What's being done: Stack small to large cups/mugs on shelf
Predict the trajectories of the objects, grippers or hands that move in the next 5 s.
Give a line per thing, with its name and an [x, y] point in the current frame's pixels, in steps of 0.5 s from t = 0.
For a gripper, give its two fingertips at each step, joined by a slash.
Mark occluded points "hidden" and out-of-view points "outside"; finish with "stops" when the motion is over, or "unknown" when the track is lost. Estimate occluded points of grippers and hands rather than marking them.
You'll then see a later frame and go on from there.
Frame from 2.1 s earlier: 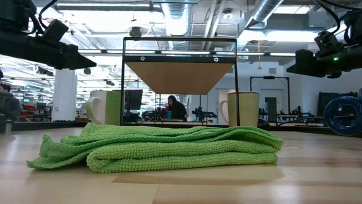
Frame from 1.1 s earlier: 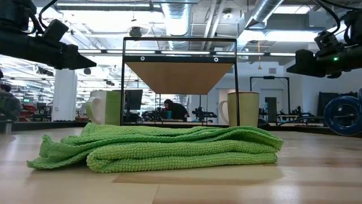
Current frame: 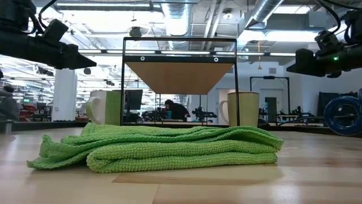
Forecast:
yellow mug: [241, 111] [241, 111] [241, 111] [241, 111] [241, 111] [241, 111] [241, 111] [241, 111] [241, 110] [241, 108] [237, 95]
robot's right gripper: [287, 70]/[294, 71] [286, 53]/[292, 56] [277, 35]/[283, 37] [263, 30]/[268, 33] [254, 58]/[261, 61] [247, 82]/[255, 85] [248, 97]/[255, 98] [249, 108]/[256, 109] [251, 108]/[253, 108] [251, 107]/[252, 107] [244, 90]/[245, 91]

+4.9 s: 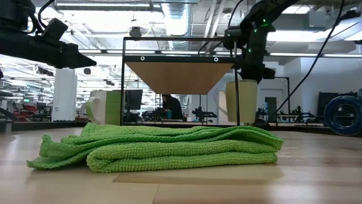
yellow mug: [238, 101] [235, 72] [227, 49] [220, 39] [206, 33] [196, 43] [191, 53] [193, 53] [189, 53] [186, 55] [184, 58]
robot's right gripper: [246, 95]/[247, 95] [242, 69]/[243, 70] [234, 46]/[235, 47] [230, 39]/[230, 39] [214, 30]/[215, 31] [198, 41]/[199, 41] [197, 55]/[197, 55] [200, 56]/[200, 56] [196, 54]/[197, 55] [192, 60]/[192, 60] [191, 61]/[192, 61]

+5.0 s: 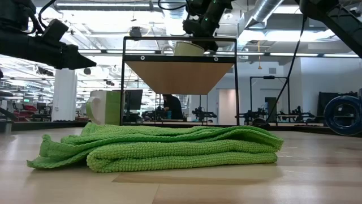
robot's right gripper: [191, 61]/[192, 61] [191, 61]/[192, 62] [191, 61]/[192, 62] [190, 60]/[192, 61] [190, 60]/[191, 61] [190, 60]/[191, 61] [190, 60]/[191, 61] [190, 60]/[191, 61] [189, 59]/[192, 61] [186, 58]/[190, 60] [185, 57]/[189, 59]

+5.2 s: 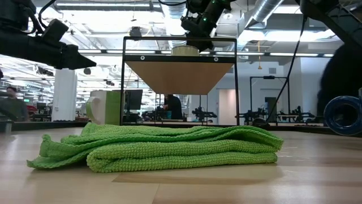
robot's left gripper: [92, 64]/[96, 65] [92, 64]/[96, 65] [92, 64]/[96, 65] [92, 66]/[96, 66] [92, 66]/[96, 66] [92, 66]/[96, 66] [98, 58]/[99, 56] [94, 59]/[92, 54] [96, 74]/[98, 70] [87, 92]/[93, 90] [87, 99]/[94, 98]
robot's right gripper: [185, 57]/[189, 59] [189, 42]/[193, 44] [208, 16]/[212, 20] [230, 10]/[234, 13] [251, 29]/[255, 31] [255, 43]/[260, 45] [258, 46]/[263, 48] [261, 50]/[267, 52] [261, 52]/[267, 53] stops

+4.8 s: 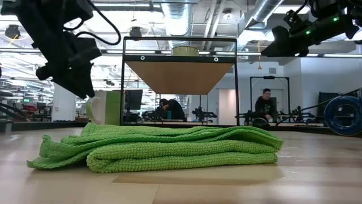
green and white mug: [106, 109] [108, 110] [108, 110] [108, 110] [108, 110] [108, 111] [108, 111] [108, 111] [108, 111] [111, 107] [117, 99]
robot's left gripper: [86, 98]/[93, 97] [90, 98]/[97, 98] [92, 100]/[99, 99] [91, 101]/[98, 101] [92, 102]/[97, 103] [92, 103]/[97, 104] [91, 104]/[96, 105] [93, 104]/[95, 104] [92, 104]/[94, 105] [92, 105]/[93, 105] [98, 99]/[99, 99]

